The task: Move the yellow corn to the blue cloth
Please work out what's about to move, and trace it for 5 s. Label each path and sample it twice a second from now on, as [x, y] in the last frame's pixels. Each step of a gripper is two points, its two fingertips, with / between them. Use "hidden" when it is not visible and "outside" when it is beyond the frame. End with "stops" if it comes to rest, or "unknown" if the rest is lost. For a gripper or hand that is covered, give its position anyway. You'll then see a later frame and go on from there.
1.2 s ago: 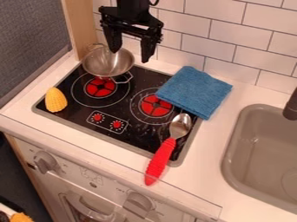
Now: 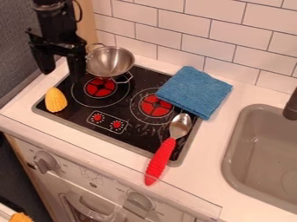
yellow corn: [56, 100] [55, 100] [55, 100] [84, 92] [133, 77] [162, 76] [172, 84] [173, 88] stops
black robot gripper: [47, 73]/[77, 81] [45, 87]/[71, 93] [43, 101]/[65, 105] [72, 98]/[93, 102] [121, 84]/[142, 88] [151, 81]/[171, 86] [161, 84]/[183, 94] [164, 79]/[190, 93] [156, 76]/[184, 90] [150, 76]/[180, 90] [145, 76]/[175, 89]

